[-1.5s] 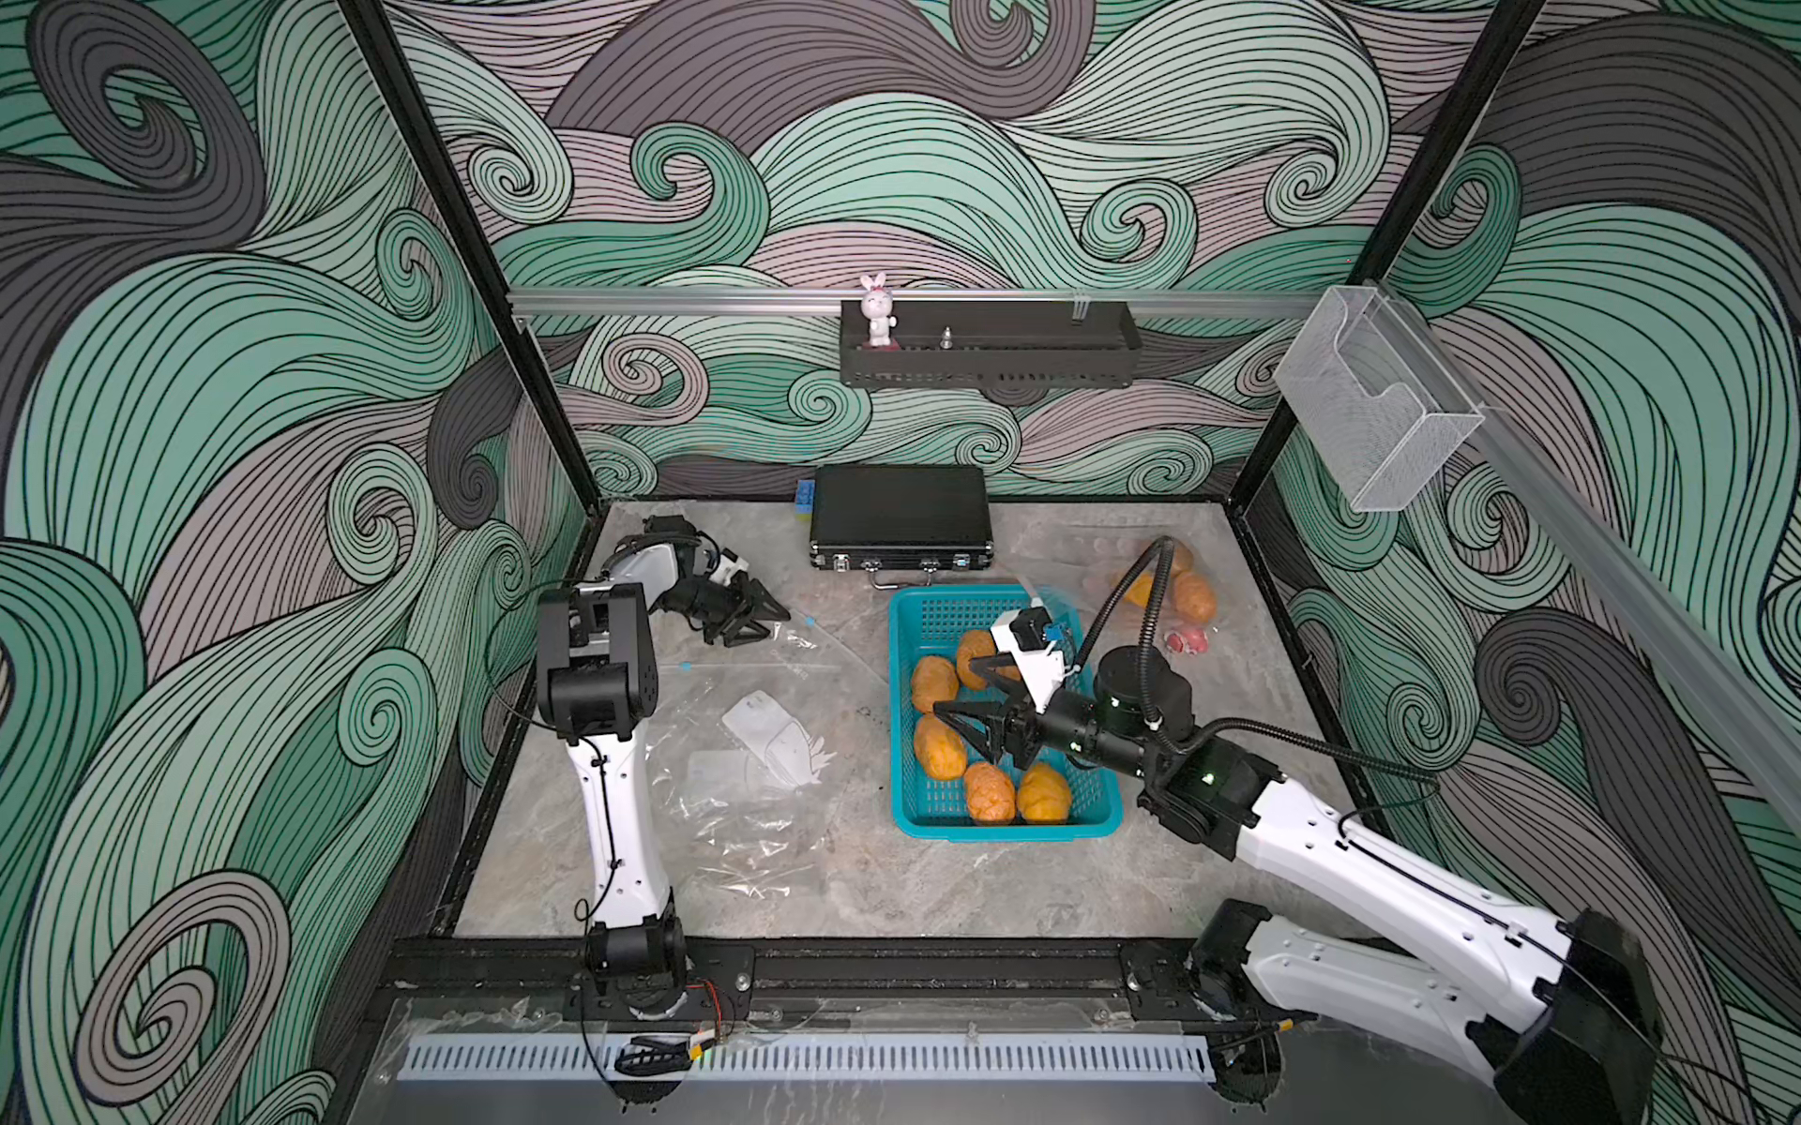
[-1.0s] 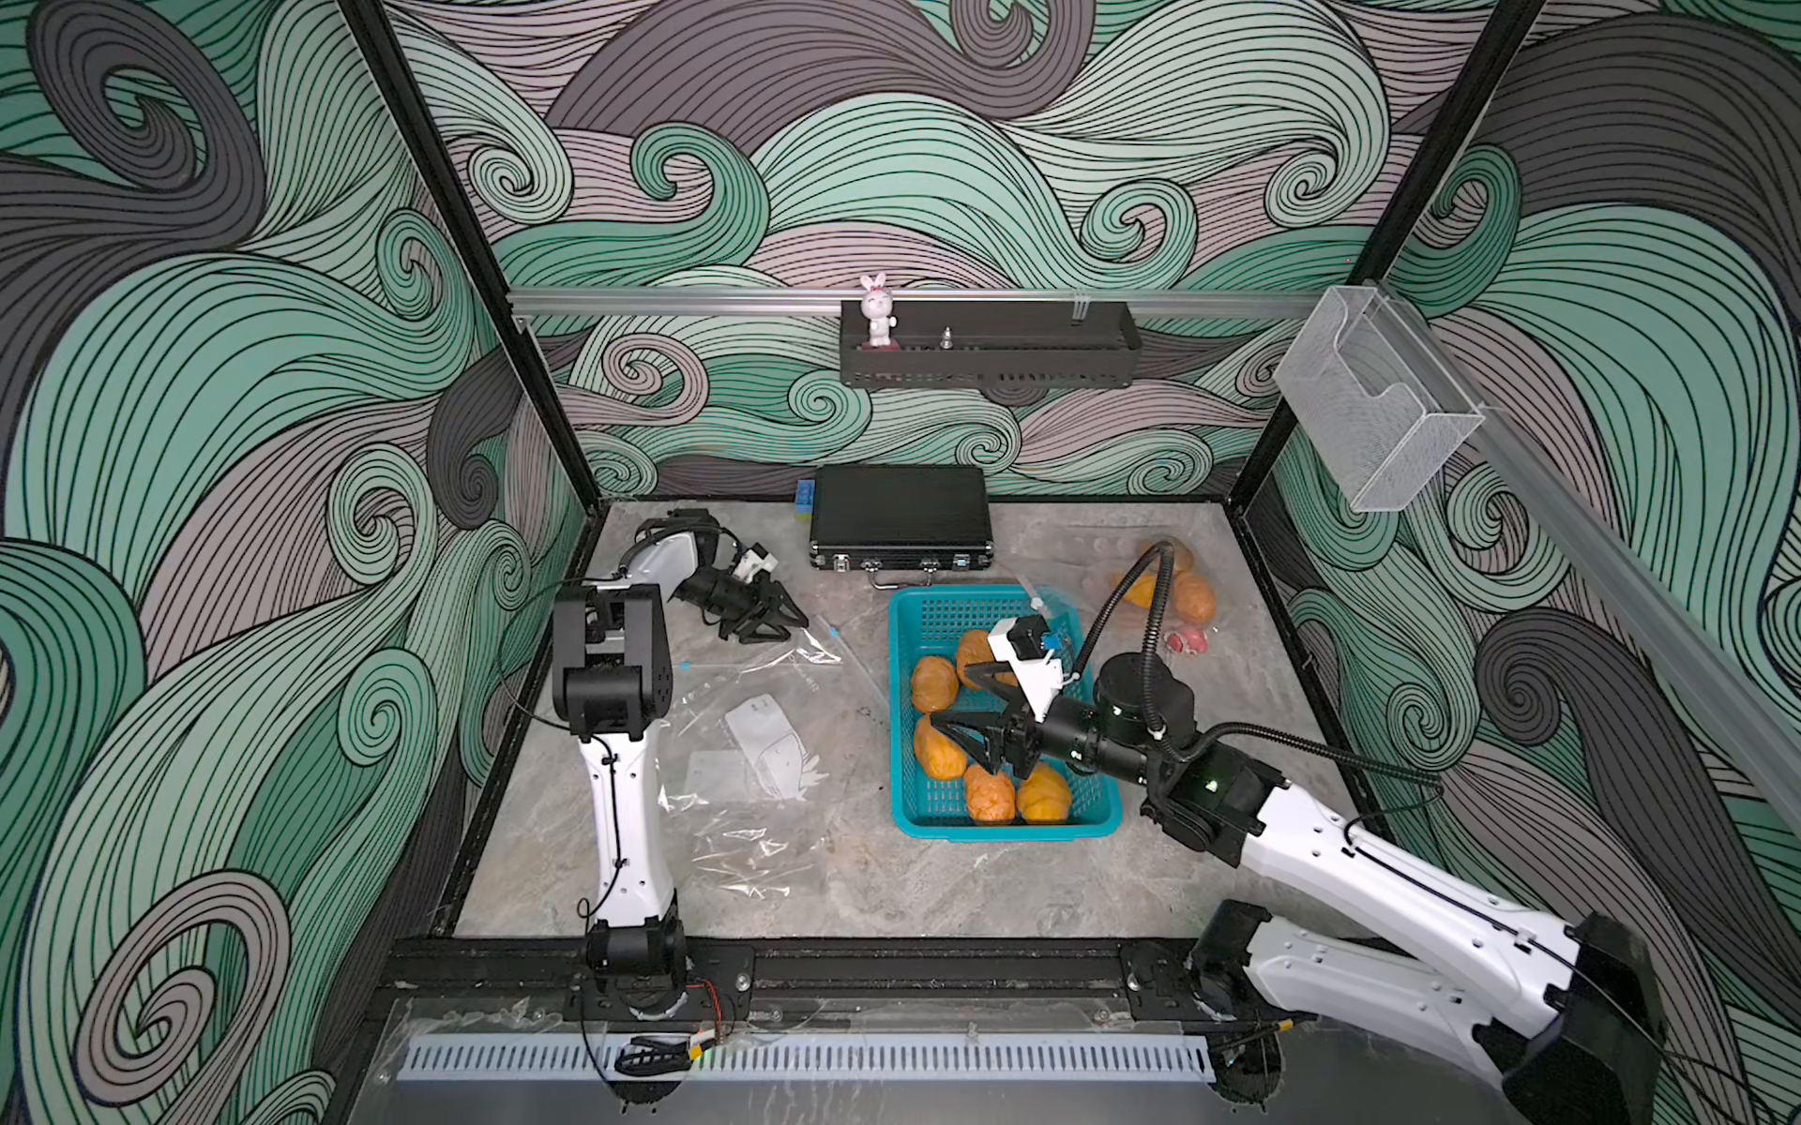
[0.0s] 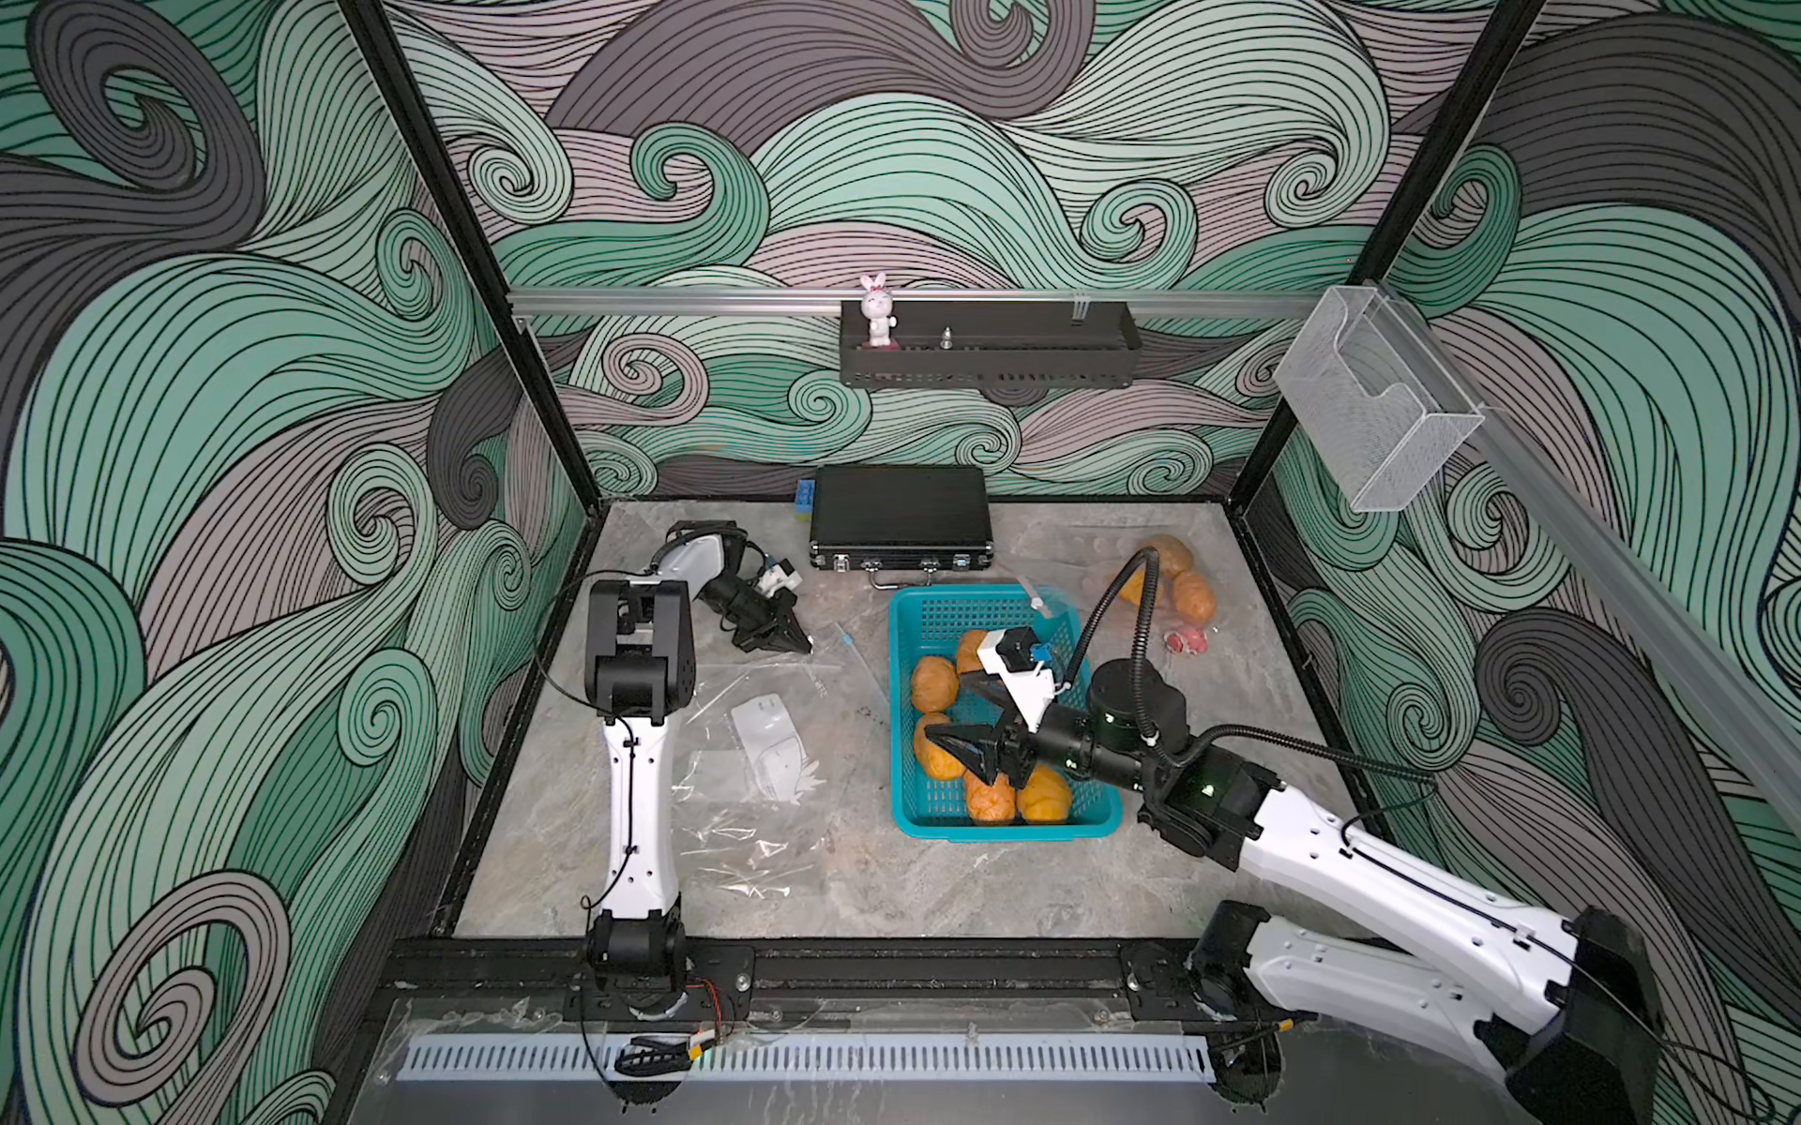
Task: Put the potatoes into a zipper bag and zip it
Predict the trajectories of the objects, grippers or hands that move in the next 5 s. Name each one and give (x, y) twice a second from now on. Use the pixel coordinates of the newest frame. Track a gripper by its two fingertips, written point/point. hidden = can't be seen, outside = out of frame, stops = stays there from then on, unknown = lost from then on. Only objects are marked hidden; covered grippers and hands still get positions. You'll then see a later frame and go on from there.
clear zipper bag: (771, 703) (765, 699) (760, 695) (803, 762) (801, 773) (779, 771) (754, 768) stops
robot's left gripper: (808, 650)/(809, 649) (792, 605)/(793, 605) (771, 628)/(774, 629) (787, 680)/(789, 683) (787, 675)/(789, 678) (765, 644)/(768, 646) (763, 639)/(765, 641) (762, 641)/(764, 643) (763, 643)/(765, 645) (760, 638)/(762, 640) (751, 631)/(754, 633)
robot's right gripper: (929, 727)/(958, 682) (935, 716)/(969, 672) (932, 713)/(959, 663) (957, 720)/(979, 656) (921, 778)/(935, 710) (866, 769)/(890, 712) (837, 762)/(859, 711) (823, 768)/(842, 724) (829, 754)/(842, 725) (873, 751)/(893, 721) (842, 809)/(850, 779)

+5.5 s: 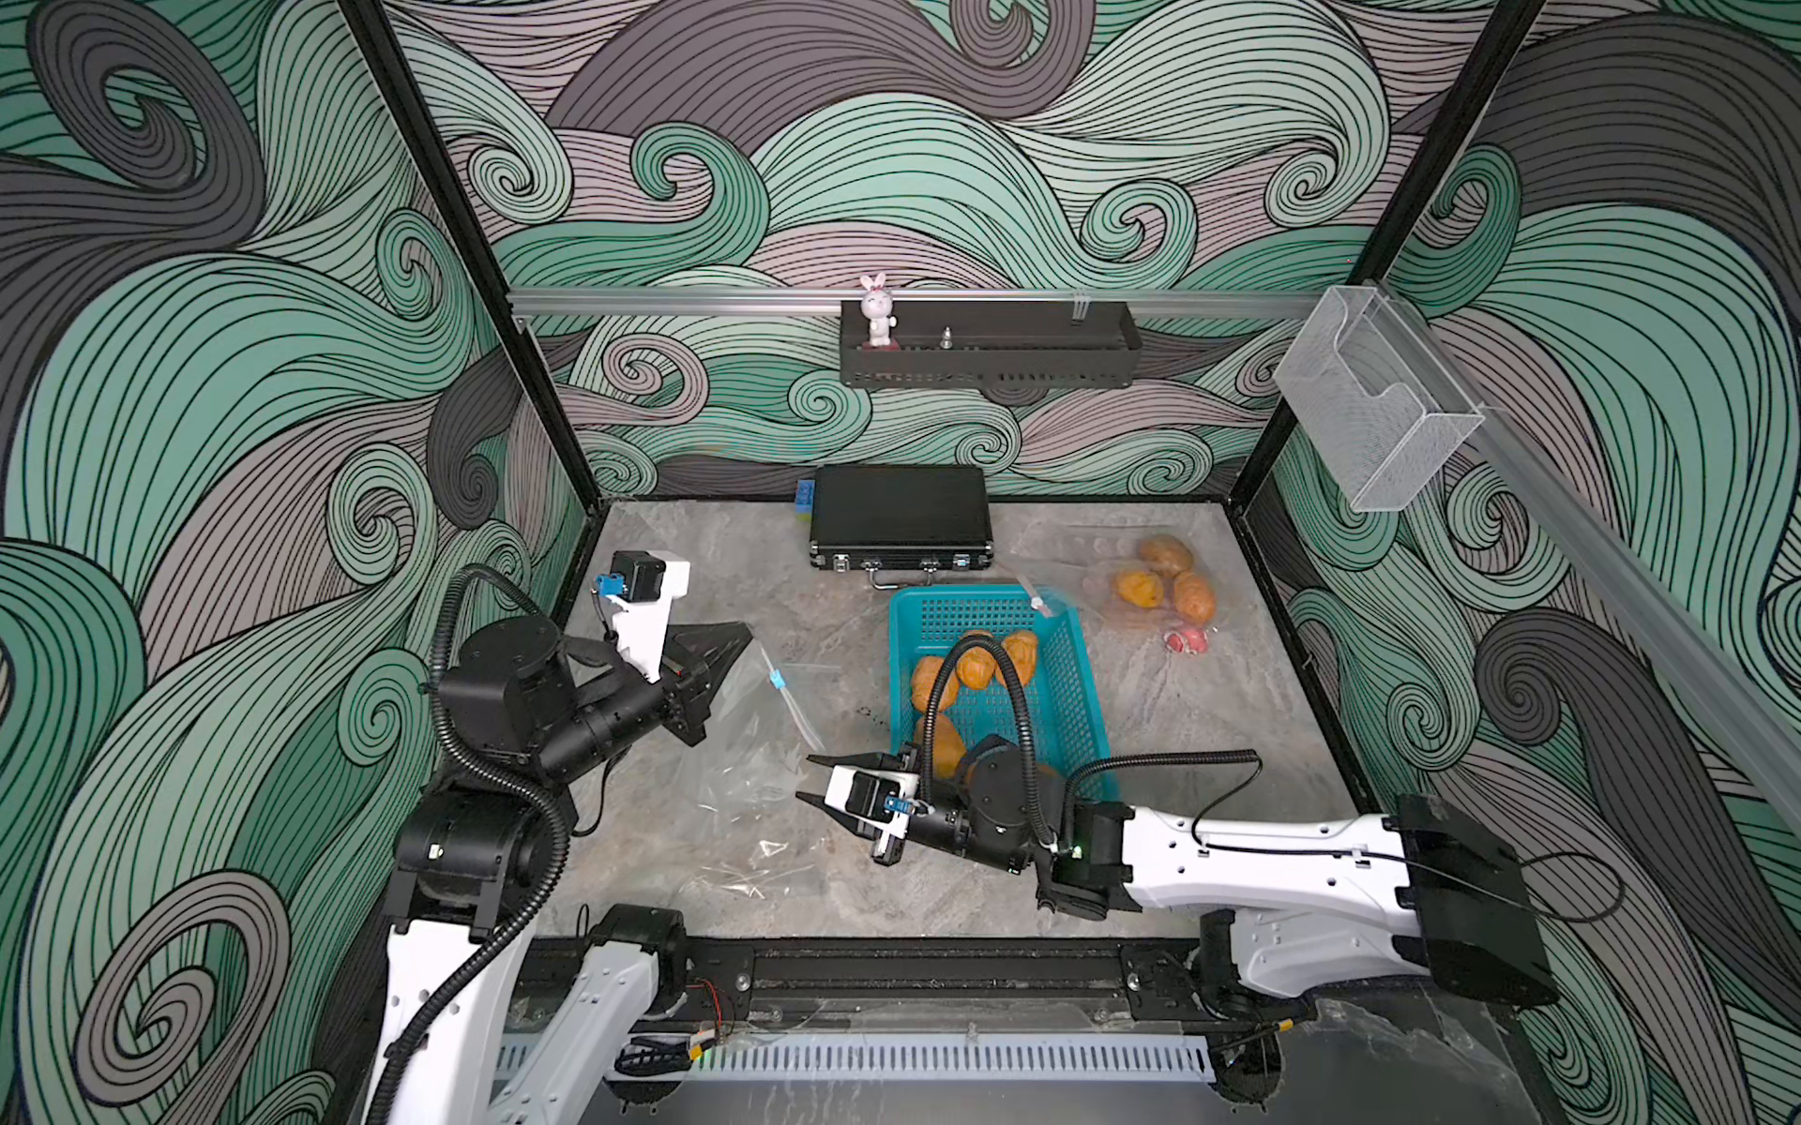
clear zipper bag: (746, 765) (746, 765) (746, 764) (748, 760) (754, 755) (759, 751) (767, 758) (797, 778) (783, 773) stops
robot's left gripper: (748, 629)/(751, 630) (748, 629)/(751, 630) (748, 630)/(751, 631) (750, 631)/(752, 633) (758, 642)/(761, 644) (768, 653)/(770, 655) (725, 661)/(776, 681) (704, 665)/(763, 674) (766, 730)/(813, 738) (769, 725)/(821, 738) (775, 752)/(822, 766)
robot's right gripper: (801, 788)/(809, 761) (802, 773)/(812, 747) (806, 764)/(816, 739) (812, 751)/(824, 725) (820, 726)/(833, 700) (832, 690)/(846, 666) (846, 715)/(846, 714) (867, 761)/(866, 760) (835, 771)/(834, 770) (802, 744)/(802, 744) (809, 741)/(808, 741)

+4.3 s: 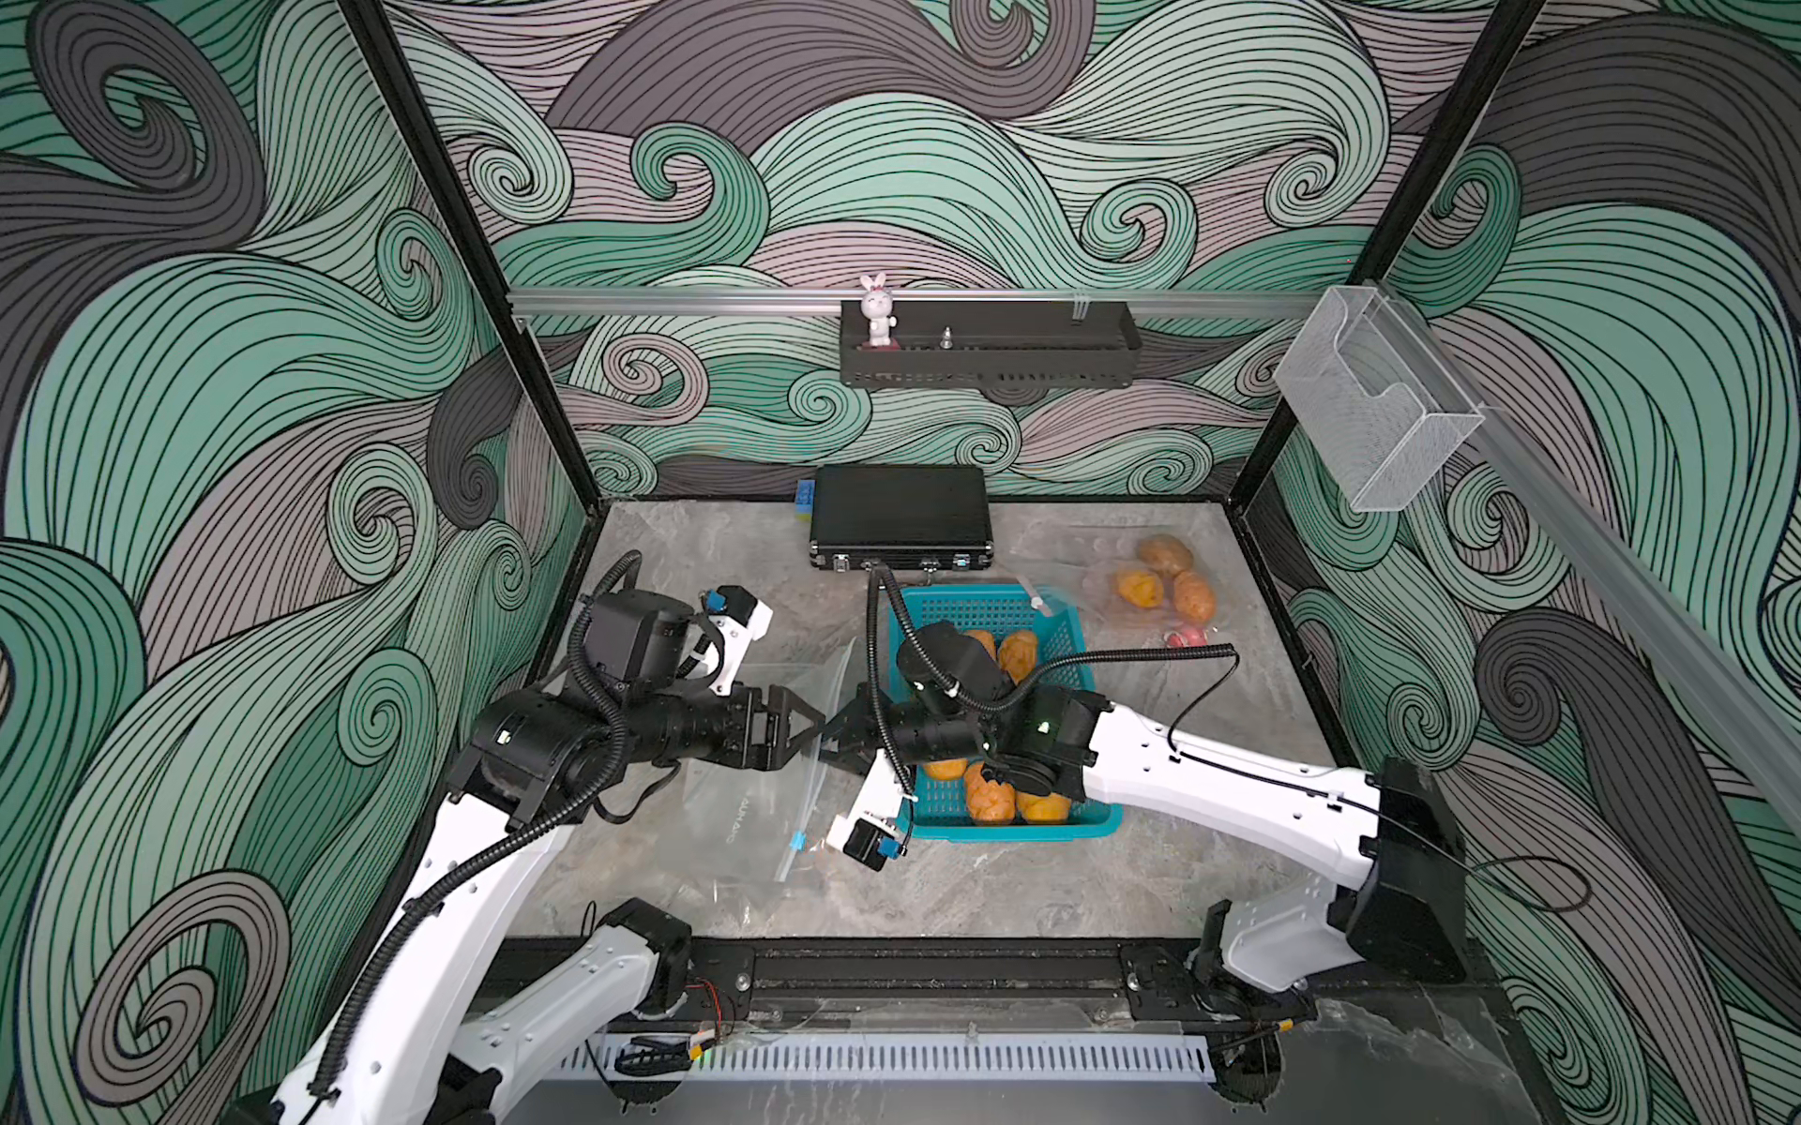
clear zipper bag: (771, 768) (770, 768) (769, 768) (768, 768) (768, 768) (769, 767) (770, 752) (765, 689) (774, 697) (794, 734) (796, 737)
robot's left gripper: (769, 715)/(821, 725) (769, 747)/(814, 760) (781, 754)/(825, 769) (781, 744)/(818, 758) (776, 726)/(817, 745) (787, 729)/(820, 744) (813, 730)/(817, 731) (757, 613)/(761, 615) (775, 635)/(777, 637) (857, 703)/(859, 704) (854, 716)/(857, 717)
robot's right gripper: (804, 749)/(804, 748) (809, 741)/(808, 740) (810, 742)/(810, 741) (816, 747)/(815, 747) (821, 754)/(820, 753) (823, 755)/(822, 754) (819, 747)/(818, 746) (804, 733)/(765, 680) (871, 735)/(903, 631) (963, 649)/(1015, 645) (956, 704)/(1002, 709)

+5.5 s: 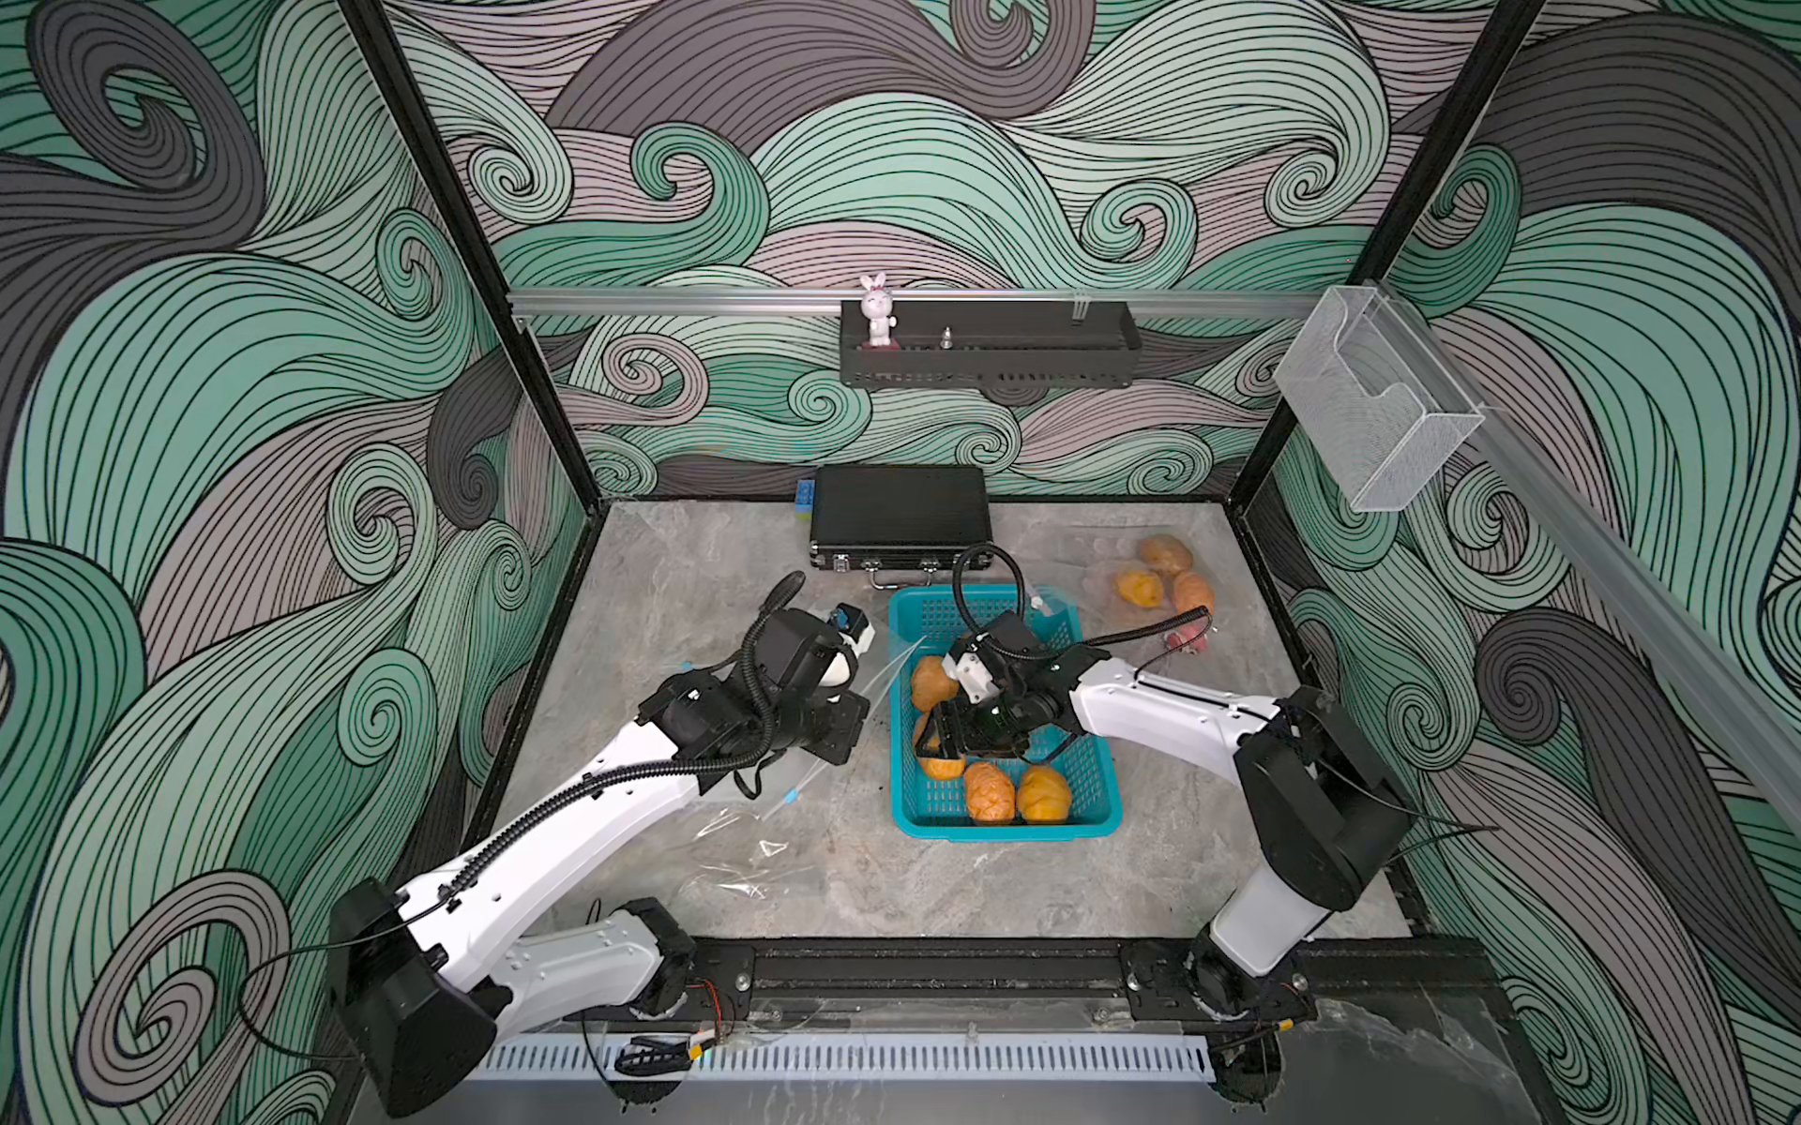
clear zipper bag: (796, 737) (796, 737) (796, 737) (793, 732) (789, 697) (801, 697) (808, 697) (807, 697) (806, 697) (812, 697) (830, 697)
large orange potato: (940, 745) (937, 742) (952, 691) (924, 666) (901, 587) (914, 617) (913, 642) (903, 658) (913, 667) (921, 691) (933, 687)
robot's left gripper: (854, 713)/(856, 714) (853, 713)/(855, 715) (852, 712)/(854, 713) (862, 718)/(864, 719) (876, 634)/(879, 635) (881, 642)/(883, 642) (884, 643)/(887, 644) (887, 639)/(890, 639) (891, 647)/(893, 648) (902, 651)/(904, 652) (913, 649)/(915, 650)
robot's right gripper: (923, 750)/(964, 750) (927, 752)/(953, 751) (952, 699)/(974, 696) (915, 680)/(931, 679) (891, 593)/(907, 595) (909, 629)/(931, 627) (904, 652)/(927, 644) (887, 673)/(912, 663) (901, 658)/(939, 660) (923, 644)/(958, 652) (997, 698)/(1018, 702)

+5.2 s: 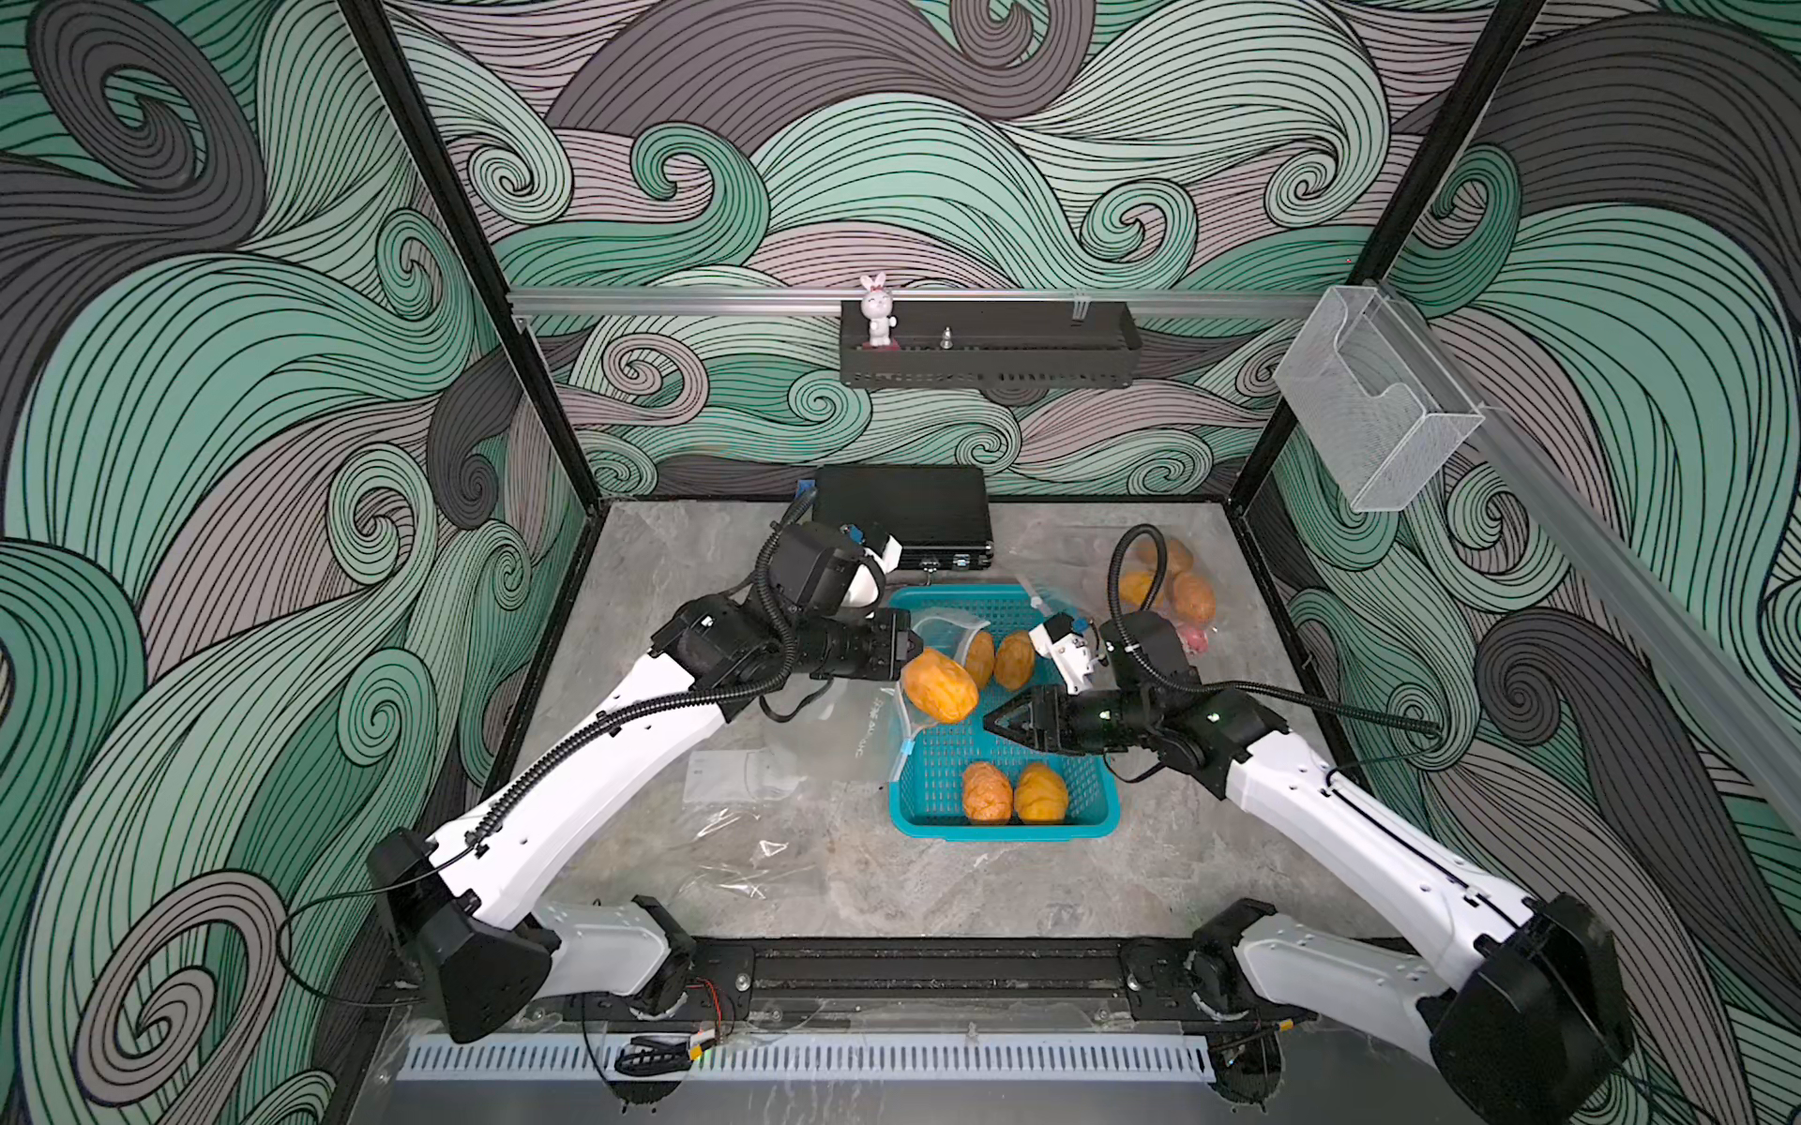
clear zipper bag: (836, 697) (858, 692) (864, 647) (794, 647) (774, 653) (788, 663) (802, 673) (805, 675) (806, 673) (815, 674) (828, 676)
large orange potato: (937, 686) (892, 681) (855, 742) (761, 718) (723, 710) (723, 712) (723, 714) (723, 714) (728, 713) (739, 711) (750, 710)
orange potato: hidden (934, 683) (934, 683) (934, 683) (933, 680) (931, 674) (929, 668) (938, 667) (962, 633) (965, 614) (951, 621)
robot's left gripper: (916, 648)/(919, 648) (919, 633)/(922, 633) (851, 574)/(854, 574) (744, 564)/(747, 565) (847, 636)/(850, 636) (869, 643)/(871, 643) (870, 644)/(872, 644) (870, 645)/(873, 645) (872, 647)/(875, 647) (909, 639)/(911, 640) (922, 654)/(924, 655)
robot's right gripper: (988, 723)/(1007, 727) (937, 644)/(952, 648) (977, 627)/(1004, 616) (961, 646)/(997, 656) (931, 688)/(968, 707) (916, 674)/(945, 692) (918, 668)/(948, 679) (924, 670)/(945, 676) (971, 649)/(990, 652) (972, 619)/(992, 621) (946, 632)/(966, 636)

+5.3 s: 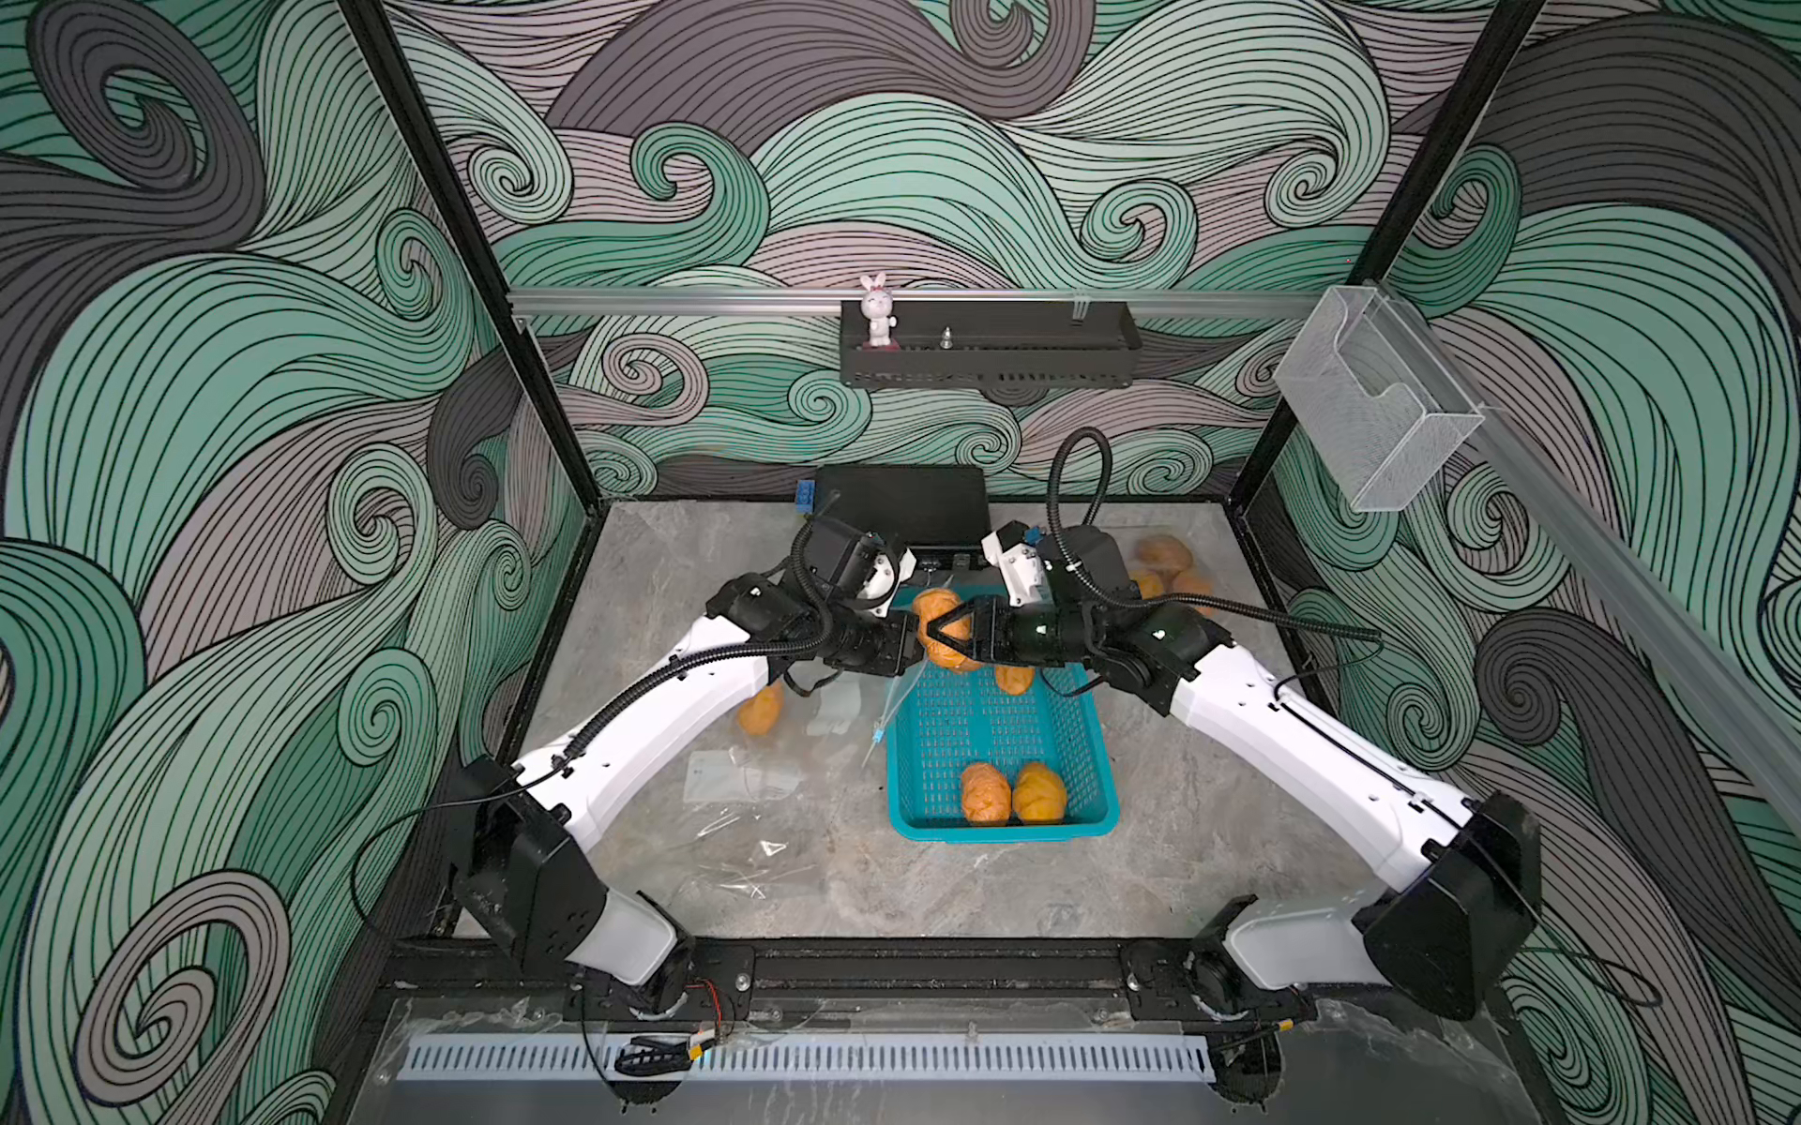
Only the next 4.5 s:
orange potato: (943, 624) (937, 661) (907, 686) (845, 705) (791, 722) stops
robot's left gripper: (918, 655)/(921, 656) (915, 653)/(918, 654) (920, 644)/(923, 644) (918, 655)/(920, 656) (897, 641)/(899, 642) (887, 660)/(889, 661) stops
robot's right gripper: (936, 630)/(957, 634) (940, 661)/(963, 660) (925, 678)/(951, 674) (930, 659)/(962, 663) (999, 640)/(1036, 643) (1003, 683)/(1042, 685) (1009, 674)/(1052, 672) (1004, 663)/(1044, 662) (998, 660)/(1039, 657) (1001, 657)/(1029, 654)

